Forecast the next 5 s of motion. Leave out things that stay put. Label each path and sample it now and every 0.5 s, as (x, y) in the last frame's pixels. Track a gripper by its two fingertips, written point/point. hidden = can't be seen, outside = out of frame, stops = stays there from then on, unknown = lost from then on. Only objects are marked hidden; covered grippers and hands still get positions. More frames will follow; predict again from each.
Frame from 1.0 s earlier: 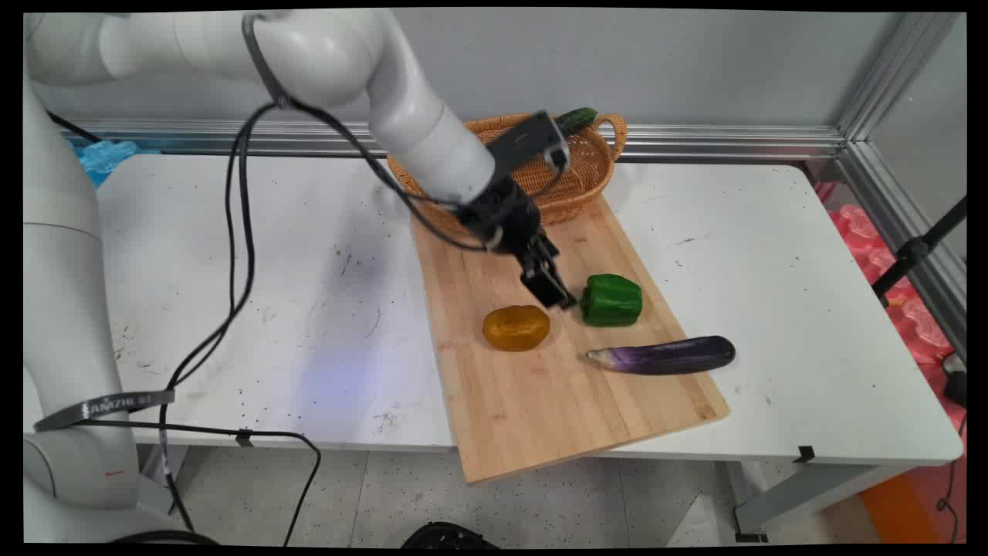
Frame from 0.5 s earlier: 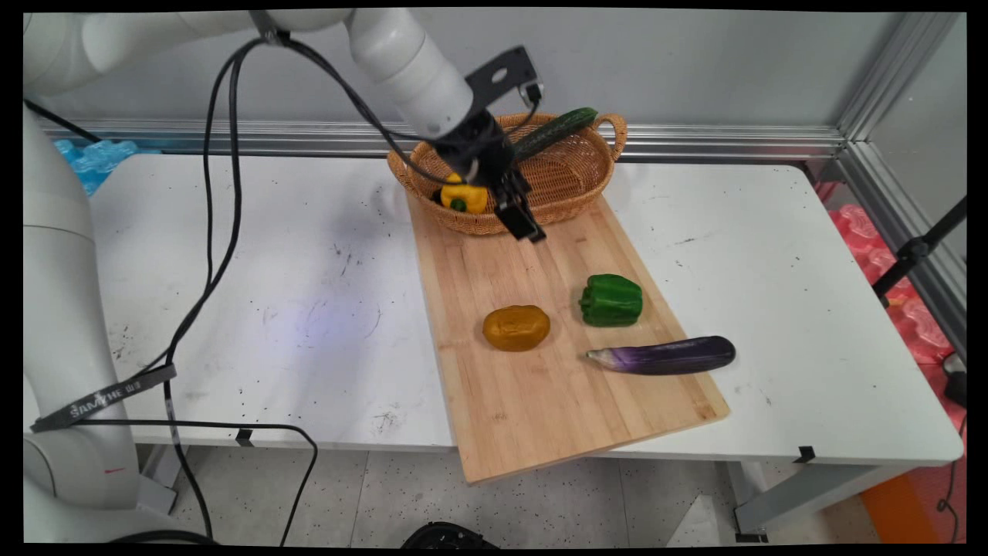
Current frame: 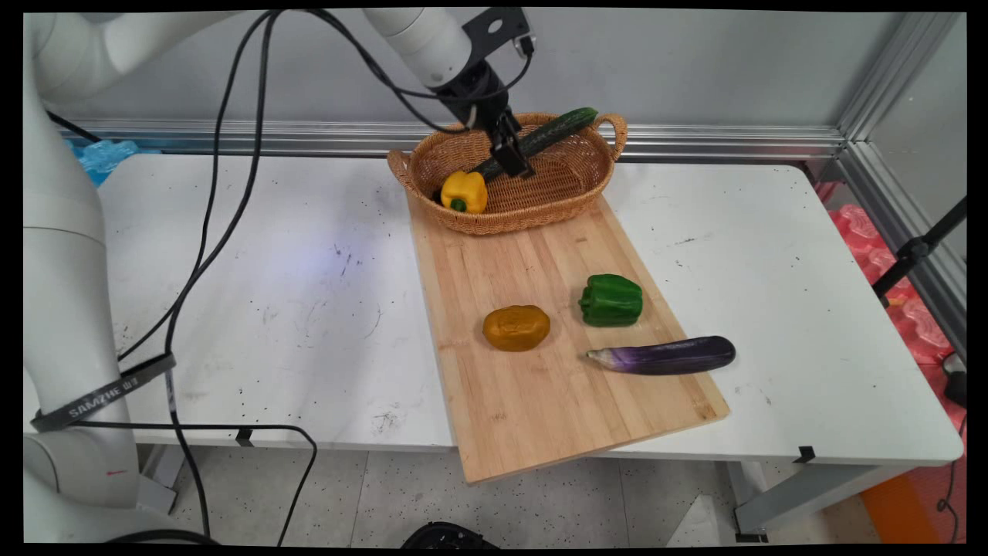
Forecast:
long dark green cucumber: (519, 151) (519, 151) (519, 151) (519, 151) (519, 151) (519, 149) (524, 141) (547, 129) (573, 133) (581, 162) (582, 189)
robot gripper: (514, 176)/(529, 176) (527, 161)/(540, 159) (540, 145)/(551, 143) (547, 142)/(552, 135) (550, 147)/(547, 133) (556, 145)/(547, 130) (563, 137)/(554, 123) (588, 124)/(578, 108) (619, 130)/(609, 111) (633, 156)/(624, 136) (638, 184)/(629, 162)

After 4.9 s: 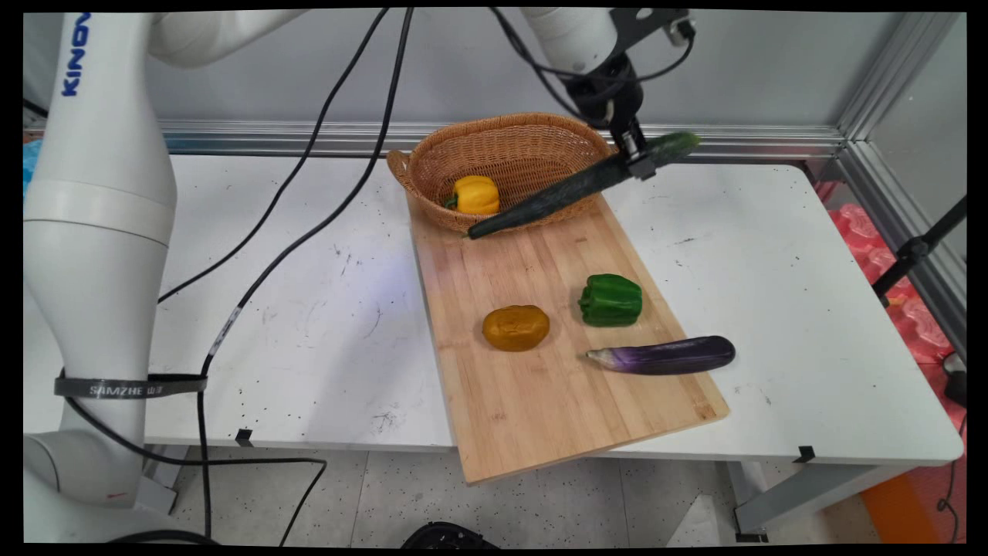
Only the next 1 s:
long dark green cucumber: (587, 182) (569, 209) (551, 235)
robot gripper: (644, 176)/(634, 154) (623, 205)/(614, 184) (601, 234)/(593, 214)

